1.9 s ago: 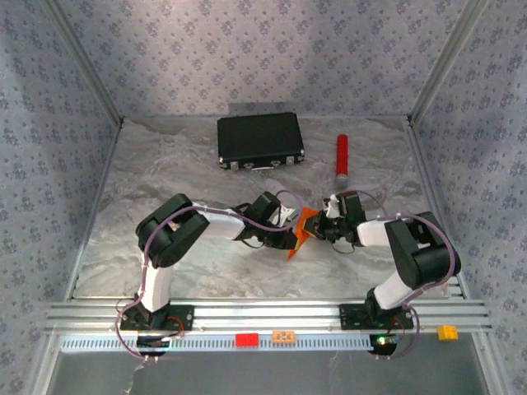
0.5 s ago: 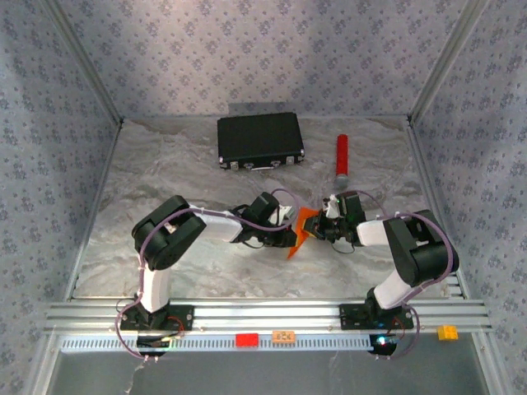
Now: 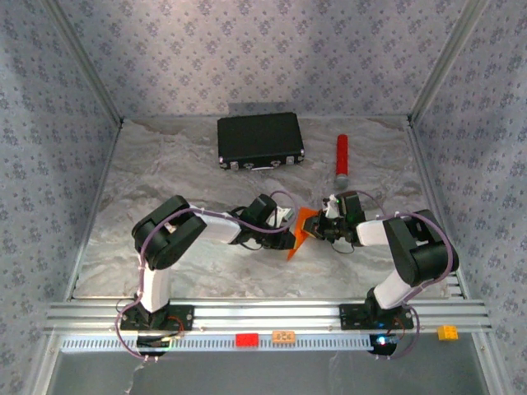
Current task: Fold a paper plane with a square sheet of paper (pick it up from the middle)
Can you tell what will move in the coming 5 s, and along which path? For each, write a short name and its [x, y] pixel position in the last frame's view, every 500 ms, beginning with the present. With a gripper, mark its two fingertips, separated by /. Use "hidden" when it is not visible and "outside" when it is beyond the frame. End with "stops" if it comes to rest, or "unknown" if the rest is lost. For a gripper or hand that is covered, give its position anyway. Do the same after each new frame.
robot's left gripper: [295, 247]/[296, 247] [294, 250]/[294, 250] [291, 254]/[291, 254] [289, 256]/[289, 256] [287, 259]/[287, 259] [280, 263]/[280, 263] [301, 242]/[301, 242] [305, 242]/[305, 242] [299, 247]/[299, 247] [293, 251]/[293, 251] [296, 246]/[296, 246]

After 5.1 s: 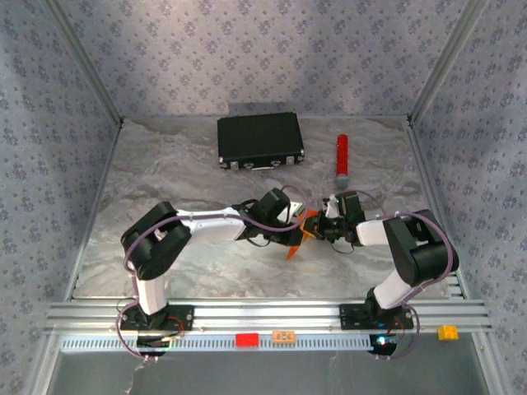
robot's left gripper: [301, 241]/[301, 241] [301, 250]/[301, 250] [291, 257]/[291, 257] [282, 263]/[282, 263] [301, 235]/[301, 235] [298, 240]/[298, 240] [296, 244]/[296, 244] stops
robot's right gripper: [302, 227]/[303, 228] [302, 227]/[303, 228] [302, 227]/[303, 228] [302, 227]/[303, 228] [302, 227]/[303, 228] [302, 227]/[303, 228] [303, 220]/[305, 221] [301, 228]/[302, 229] [305, 223]/[306, 224] [312, 216]/[313, 217] [322, 209]/[323, 210]

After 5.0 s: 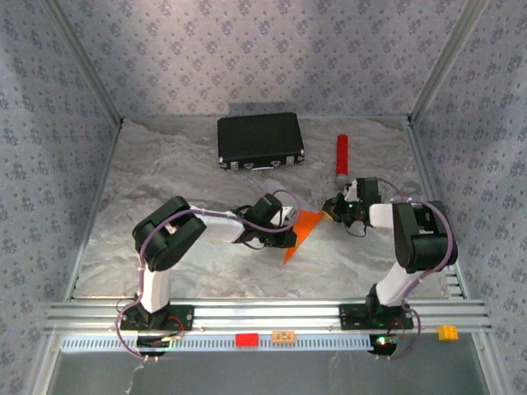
robot's left gripper: [295, 244]/[295, 244] [295, 244]/[295, 244] [294, 245]/[294, 245] [300, 233]/[300, 233] [304, 235]/[305, 235] [310, 235]/[310, 235] [306, 240]/[306, 240] [295, 253]/[296, 253] [285, 263]/[286, 263] [297, 237]/[298, 237] [297, 240]/[297, 240]
robot's right gripper: [322, 208]/[323, 210] [315, 203]/[316, 205] [311, 218]/[311, 219] [310, 218]/[311, 219] [310, 219]/[311, 219] [310, 218]/[311, 219] [310, 218]/[311, 219] [310, 218]/[311, 219] [310, 218]/[311, 219] stops

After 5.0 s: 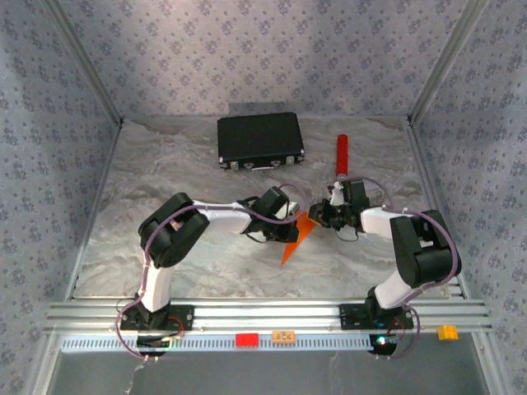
orange paper: [299, 231] [298, 231] [296, 231] [294, 231] [293, 230] [293, 230] [293, 230] [293, 230] [293, 230] [292, 230] [288, 219]
robot's left gripper: [297, 240]/[297, 240] [297, 240]/[297, 240] [292, 239]/[292, 239] [279, 227]/[282, 227] [280, 237]/[284, 237] [282, 239]/[285, 239] [281, 242]/[284, 242] [283, 244]/[286, 244] [284, 246]/[287, 246] [287, 248]/[289, 248] [284, 240]/[284, 240]
robot's right gripper: [307, 215]/[309, 216] [313, 215]/[315, 217] [318, 203]/[321, 205] [309, 226]/[315, 229] [301, 238]/[306, 241] [299, 239]/[304, 242] [297, 240]/[301, 242] [296, 242]/[299, 244] [294, 242]/[297, 243] [293, 241]/[296, 242] [297, 234]/[300, 236]

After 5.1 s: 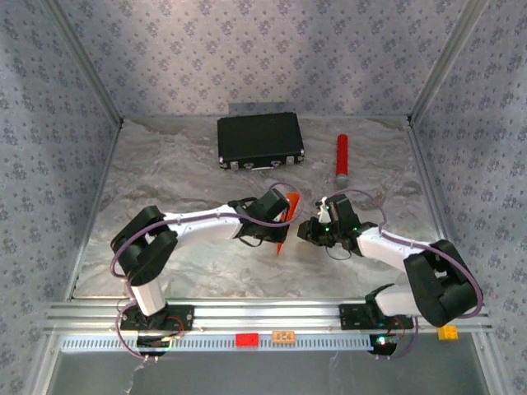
orange paper: [287, 216] [265, 216] [265, 219] [267, 222] [269, 224] stops
robot's left gripper: [282, 235]/[282, 235] [263, 231]/[263, 231] [262, 235]/[262, 235] [263, 242]/[263, 242] [266, 240]/[266, 240] [267, 240]/[267, 240] [266, 241]/[267, 241] [265, 236]/[272, 237] [260, 231]/[273, 233] [259, 232]/[272, 234] [262, 235]/[273, 237]
robot's right gripper: [297, 233]/[300, 234] [299, 232]/[302, 233] [300, 231]/[303, 233] [289, 224]/[294, 227] [275, 217]/[281, 222] [273, 219]/[278, 222] [278, 225]/[279, 226] stops

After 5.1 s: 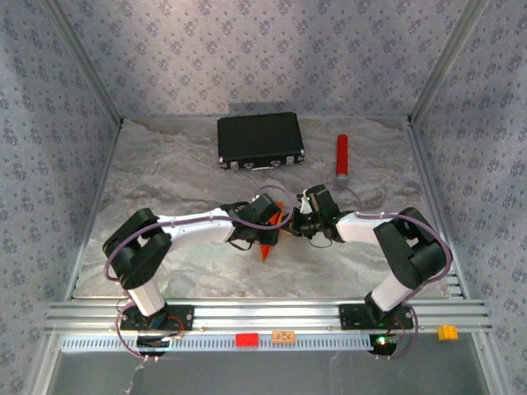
robot's right gripper: [279, 226]/[279, 226] [279, 226]/[279, 226] [279, 226]/[280, 226] [279, 226]/[280, 226] [284, 221]/[288, 224] [293, 225]/[297, 228] [294, 226]/[298, 229] [294, 227]/[299, 229] [295, 226]/[299, 229] [298, 225]/[302, 228] [300, 223]/[305, 226]

